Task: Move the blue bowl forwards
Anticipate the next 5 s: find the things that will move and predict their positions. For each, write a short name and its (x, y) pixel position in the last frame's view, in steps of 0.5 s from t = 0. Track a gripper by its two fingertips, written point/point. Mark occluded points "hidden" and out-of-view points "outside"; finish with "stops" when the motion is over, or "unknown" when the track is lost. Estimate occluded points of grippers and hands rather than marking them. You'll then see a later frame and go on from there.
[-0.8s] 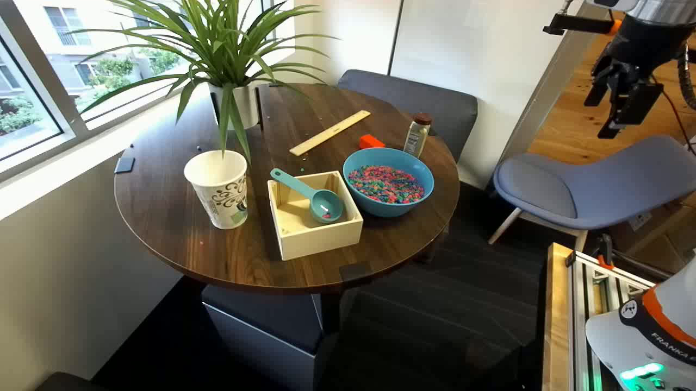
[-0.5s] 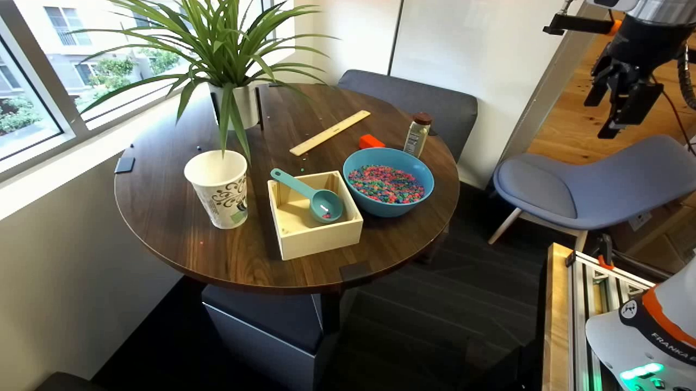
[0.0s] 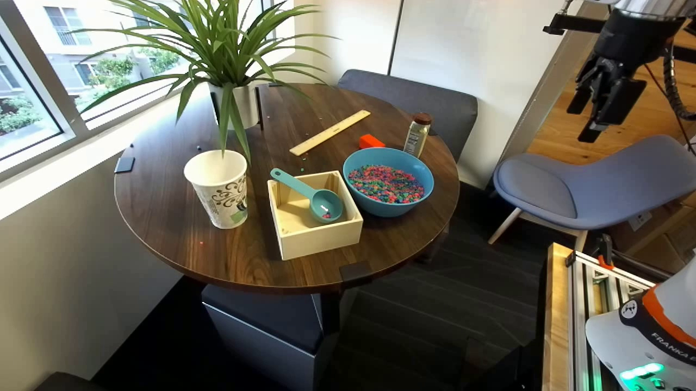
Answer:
blue bowl with colorful beads: (388, 182) (388, 182) (388, 182) (388, 182) (388, 182) (388, 182) (385, 183) (385, 183) (367, 173) (344, 153) (330, 144)
wooden box: (313, 214) (313, 214) (313, 214) (313, 214) (313, 214) (313, 214) (313, 214) (312, 214) (301, 212) stops
teal measuring scoop: (312, 198) (312, 198) (312, 198) (312, 198) (312, 198) (312, 198) (312, 198) (310, 198) (296, 196) stops
gripper: (571, 113)/(582, 140) (499, 117)/(489, 132) (487, 117)/(476, 131) (485, 148)/(460, 157) (457, 178)/(428, 177) (432, 191)/(413, 188) (421, 188)/(417, 188) (419, 181)/(416, 180) (403, 176)/(399, 175) (378, 160)/(374, 158) (356, 149)/(353, 147)

